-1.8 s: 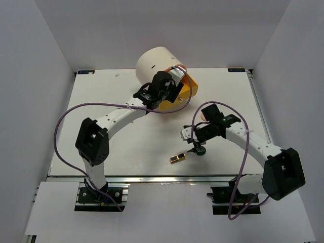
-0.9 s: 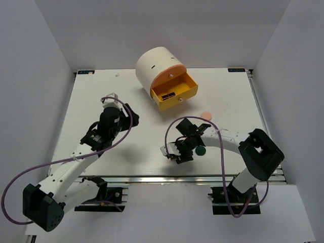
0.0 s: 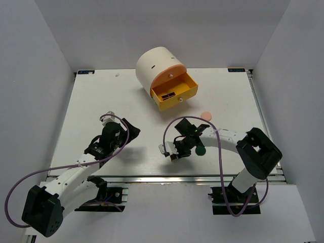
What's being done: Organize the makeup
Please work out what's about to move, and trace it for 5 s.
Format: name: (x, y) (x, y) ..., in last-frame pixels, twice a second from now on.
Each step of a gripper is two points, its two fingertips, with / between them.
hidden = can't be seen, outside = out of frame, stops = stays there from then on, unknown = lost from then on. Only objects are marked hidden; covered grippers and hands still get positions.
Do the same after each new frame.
black and gold lipstick: (178, 157) (175, 140) (177, 115) (181, 93) (180, 86) hidden hidden hidden (184, 84) hidden hidden
yellow drawer: (174, 92) (174, 92) (174, 92) (174, 92) (174, 92) (174, 92) (174, 92) (174, 92) (173, 91) (171, 88) (169, 85)
robot's right gripper: (177, 158)/(175, 154) (174, 147)/(173, 143) (177, 117)/(177, 113) (179, 95)/(180, 91) (176, 86)/(177, 81) (176, 88)/(177, 80) (186, 98)/(186, 98) (193, 105)/(193, 105) (185, 97)/(185, 97) (177, 89)/(177, 89) (173, 85)/(173, 85)

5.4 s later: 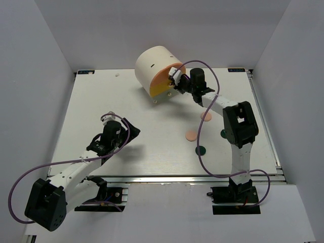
gray-green drawer: (167, 93) (167, 93) (167, 93) (167, 93) (167, 93) (168, 93) (172, 95) stops
robot's left gripper: (129, 137)/(139, 130) (127, 137)/(139, 129) (127, 136)/(138, 128) (127, 135)/(138, 127) (128, 135)/(139, 126) (128, 134)/(140, 126) (129, 132)/(140, 124) (146, 122)/(156, 119) (181, 124)/(189, 126) (188, 138)/(197, 141) (186, 134)/(191, 136)
robot's right gripper: (172, 83)/(172, 83) (173, 85)/(173, 85) (172, 97)/(179, 91) (168, 93)/(174, 92) (168, 94)/(174, 93) (168, 93)/(170, 93) (176, 103)/(179, 103) (177, 110)/(187, 106) (217, 102)/(222, 99) (216, 117)/(221, 113) (215, 117)/(220, 114)

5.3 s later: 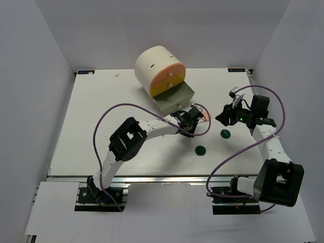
pink round puff: hidden (189, 118) (170, 90) (167, 101) (168, 105) stops
dark green round puff: (225, 134) (225, 134) (225, 134) (225, 134) (225, 134) (225, 134) (225, 134) (225, 134) (226, 133) (213, 115) (187, 92)
robot's left gripper: (189, 134)/(189, 134) (187, 120)/(187, 120) (170, 94)/(170, 94) (166, 94)/(175, 94) (167, 99)/(170, 99) (155, 110)/(165, 110) (151, 122)/(162, 121) (151, 122)/(162, 121) (151, 122)/(162, 121) (151, 122)/(162, 121) (147, 123)/(158, 121)
robot's right gripper: (216, 117)/(221, 114) (215, 121)/(223, 115) (216, 122)/(223, 116) (215, 124)/(223, 117) (218, 125)/(226, 119) (221, 125)/(229, 120) (223, 129)/(231, 126) (225, 134)/(231, 131) (226, 133)/(227, 133) (218, 116)/(218, 116) (184, 87)/(184, 87)

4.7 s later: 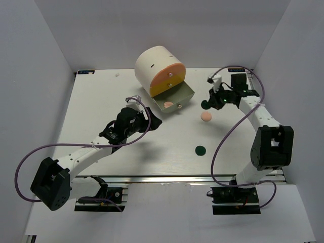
pink round puff: (206, 116) (206, 116) (206, 116) (206, 116) (206, 116) (206, 116) (207, 116) (207, 112) (194, 104) (174, 95) (177, 100)
dark green round puff: (206, 104) (177, 86) (177, 96) (177, 100) (177, 100) (177, 100) (177, 100) (177, 100) (177, 100) (177, 100) hidden
robot's left gripper: (150, 122)/(161, 121) (145, 123)/(156, 121) (143, 124)/(154, 122) (142, 126)/(154, 123) (143, 127)/(155, 124) (143, 128)/(155, 124) (143, 127)/(155, 124) (143, 128)/(155, 125) (144, 127)/(156, 125) (145, 127)/(157, 124) (181, 123)/(185, 124)
robot's right gripper: (207, 104)/(207, 104) (179, 85)/(179, 85) (177, 90)/(182, 85) (183, 96)/(189, 88) (201, 106)/(208, 101) (202, 115)/(209, 110) (204, 117)/(209, 112) (207, 115)/(207, 115) (194, 89)/(194, 89) (175, 89)/(182, 81) (203, 83)/(203, 83)

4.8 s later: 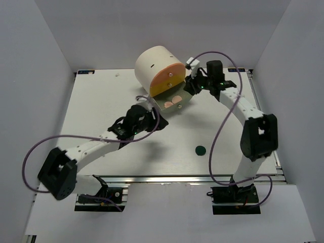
dark green round puff: (200, 150) (200, 150) (200, 150) (197, 147) (187, 132) (178, 108) hidden hidden hidden (165, 92) (165, 92)
robot's left gripper: (160, 124)/(168, 123) (196, 140)/(207, 146) (195, 145)/(204, 151) (200, 150)/(200, 150) (187, 131)/(188, 131) (176, 105)/(176, 105) (167, 99)/(167, 99) (160, 96)/(172, 99) (159, 92)/(175, 95) (133, 107)/(150, 106) (122, 120)/(138, 115)
robot's right gripper: (184, 88)/(188, 84) (224, 95)/(224, 95) (223, 101)/(223, 101) (222, 103)/(222, 103) (216, 111)/(228, 105) (214, 114)/(227, 108) (214, 116)/(226, 109) (211, 119)/(223, 111) (199, 120)/(199, 120) (188, 115)/(188, 115) (179, 109)/(177, 102)

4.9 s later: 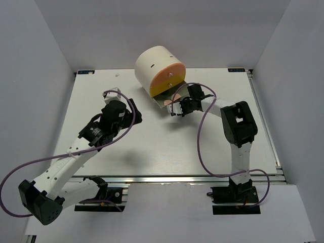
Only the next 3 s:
gray-green drawer: (172, 95) (169, 92) (167, 90) stops
robot's left gripper: (123, 118)/(140, 114) (121, 121)/(137, 115) (121, 122)/(137, 116) (127, 118)/(143, 112) (134, 115)/(149, 111) stops
robot's right gripper: (180, 110)/(179, 108) (176, 106)/(174, 95) (173, 103)/(171, 91) (183, 115)/(186, 100) (200, 112)/(213, 103) (207, 110)/(222, 105) (210, 109)/(225, 104)

